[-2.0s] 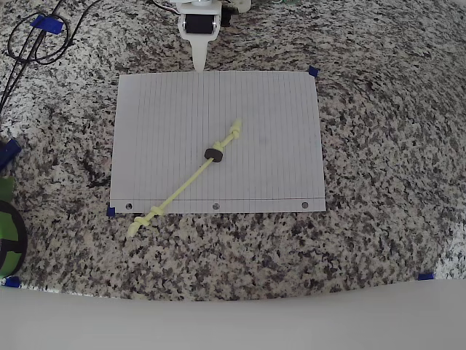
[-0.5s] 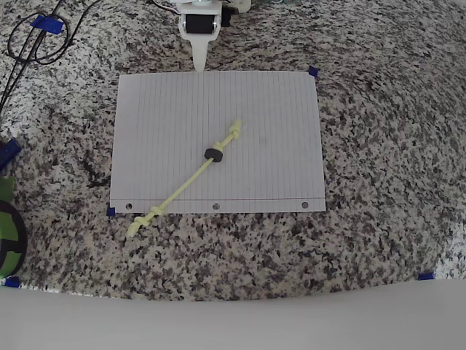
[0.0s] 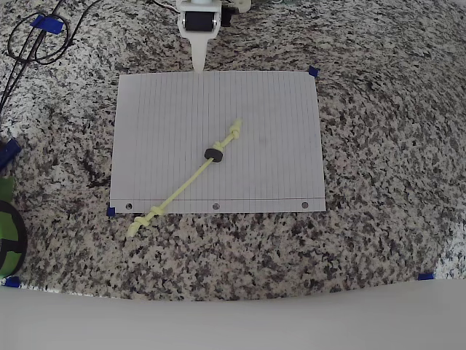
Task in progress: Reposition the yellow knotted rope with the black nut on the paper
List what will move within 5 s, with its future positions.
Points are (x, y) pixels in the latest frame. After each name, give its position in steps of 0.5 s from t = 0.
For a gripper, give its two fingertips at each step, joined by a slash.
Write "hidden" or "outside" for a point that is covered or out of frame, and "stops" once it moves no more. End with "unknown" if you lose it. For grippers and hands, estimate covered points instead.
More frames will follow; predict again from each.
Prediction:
yellow knotted rope with black nut: (189, 179) (189, 179) (189, 179) (189, 179) (189, 179) (189, 179) (189, 179) (189, 176) (190, 163) (196, 111) (141, 74)
white robot gripper: (199, 71)/(199, 73) (198, 73)/(199, 74) (213, 90)/(218, 92) (226, 118)/(241, 125) (225, 126)/(244, 132) (223, 133)/(247, 139) (228, 133)/(250, 139) (228, 129)/(242, 134) (229, 113)/(241, 120) (210, 77)/(211, 77) (145, 46)/(144, 43)

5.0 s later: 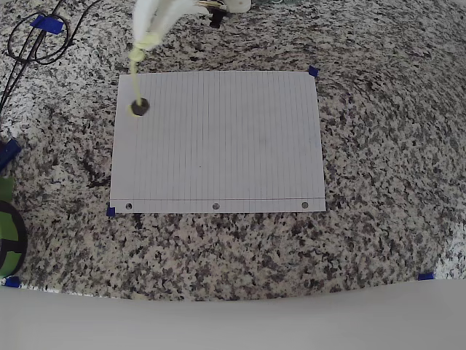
yellow knotted rope with black nut: (141, 74) (126, 72) (137, 82) (177, 95) (196, 100) (202, 104) (207, 108) stops
white robot gripper: (145, 46)/(144, 43) (129, 52)/(128, 49) (151, 66)/(151, 64) (222, 80)/(226, 81) (249, 83)/(259, 85) (248, 82)/(264, 86) (239, 82)/(258, 88) (194, 86)/(211, 98) (161, 92)/(176, 107) (147, 100)/(159, 113) (145, 102)/(158, 115)

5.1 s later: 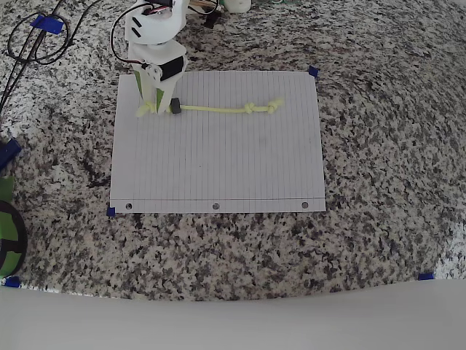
yellow knotted rope with black nut: (207, 108) (205, 109) (204, 109) (173, 108) (119, 99) (74, 89) (99, 98) (168, 104) (191, 104) (197, 104) (204, 104)
white robot gripper: (145, 103)/(158, 115) (143, 102)/(154, 112) (141, 101)/(150, 109) (117, 94)/(125, 104) (79, 75)/(87, 85) (37, 71)/(44, 77) (77, 84)/(86, 89) (179, 101)/(191, 95) (222, 106)/(233, 94) (237, 104)/(247, 92) (250, 102)/(260, 90)

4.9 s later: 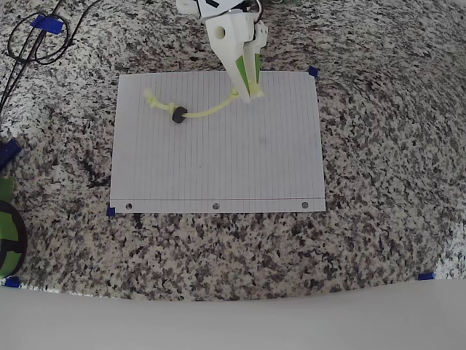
yellow knotted rope with black nut: (202, 104) (208, 103) (214, 114) (214, 114) (214, 114) (214, 114) (211, 112) (207, 105) stops
white robot gripper: (248, 102)/(257, 90) (255, 100)/(272, 93) (256, 99)/(283, 90) (206, 102)/(216, 101) (181, 95)/(184, 98) (176, 83)/(176, 88) (159, 85)/(157, 90) (154, 91)/(152, 96) (151, 97)/(149, 101) (175, 85)/(175, 88) (197, 74)/(197, 76)

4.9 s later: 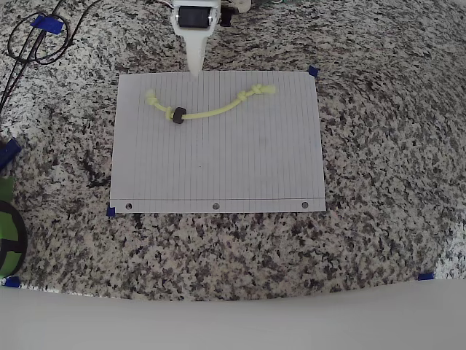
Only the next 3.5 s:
white robot gripper: (195, 75)/(195, 77) (206, 69)/(206, 71) stops

